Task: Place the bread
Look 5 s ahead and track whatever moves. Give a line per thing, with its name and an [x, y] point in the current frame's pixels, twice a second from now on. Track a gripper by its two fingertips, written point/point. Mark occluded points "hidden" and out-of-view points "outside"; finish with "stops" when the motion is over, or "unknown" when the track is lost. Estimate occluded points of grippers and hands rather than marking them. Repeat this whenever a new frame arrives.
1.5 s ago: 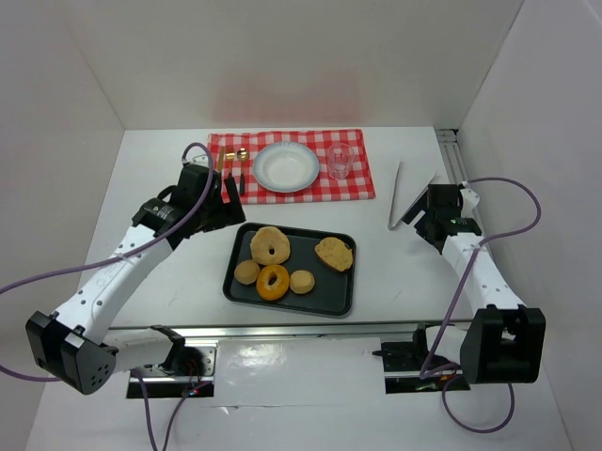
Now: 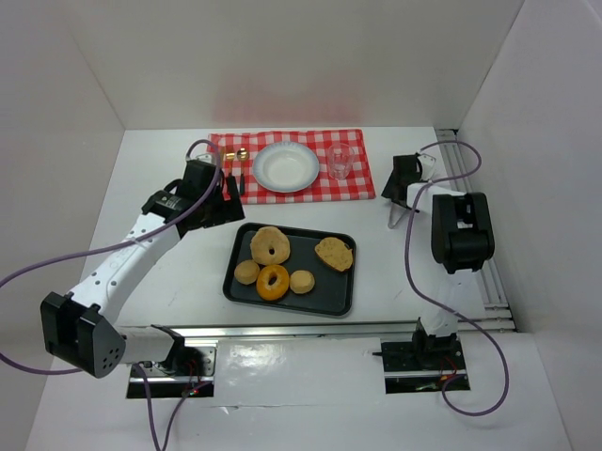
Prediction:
metal tongs: [405, 195] [377, 216] [349, 237] [323, 255] [315, 256] [311, 244] [313, 221] [316, 197] [319, 174] [324, 201] [329, 236]
pale bagel: [270, 246] [270, 246] [270, 246] [270, 246] [269, 246] [266, 232] [269, 208] [279, 187] [290, 167] stops
robot's left gripper: [210, 221]/[241, 213] [210, 217]/[241, 209] [208, 215]/[239, 207] [207, 214]/[238, 206] [206, 215]/[237, 206] [206, 217]/[237, 208] [192, 212]/[223, 201] [187, 214]/[218, 202] [187, 216]/[218, 204] [192, 219]/[222, 207] [195, 221]/[225, 210]
robot's right gripper: [393, 196]/[412, 205] [399, 177]/[406, 180] [353, 221]/[364, 222] [319, 260]/[333, 258] [311, 263]/[326, 260] [311, 257]/[316, 255] [322, 221]/[327, 220] [319, 187]/[324, 187] [313, 179]/[327, 178] [337, 209]/[353, 207] [324, 276]/[340, 269]

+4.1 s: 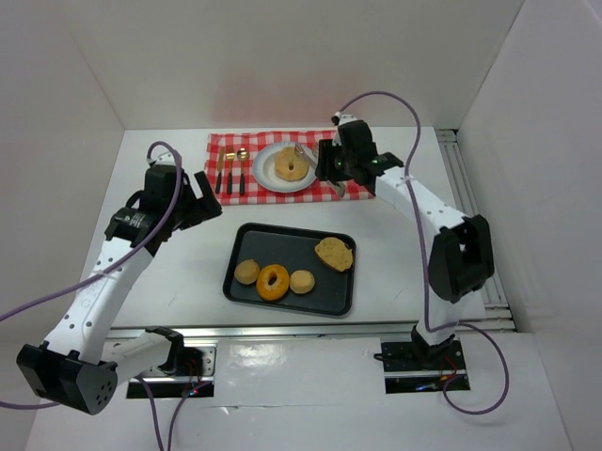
metal tongs: [320, 170] [325, 206] [330, 242] [334, 273] [331, 274] [329, 276] [322, 263] [301, 201] [316, 177] [352, 180] [388, 183]
bread slice: [334, 254] hidden hidden hidden hidden hidden hidden hidden hidden hidden [284, 159]
robot's right gripper: [316, 173]/[331, 172] [333, 234]/[349, 231] [324, 277]/[339, 270] [326, 273]/[343, 267] [327, 277]/[341, 269] [335, 275]/[338, 273] [320, 265]/[324, 262] [301, 190]/[305, 188] [286, 181]/[293, 178] [280, 170]/[293, 166] [372, 169]/[390, 171]

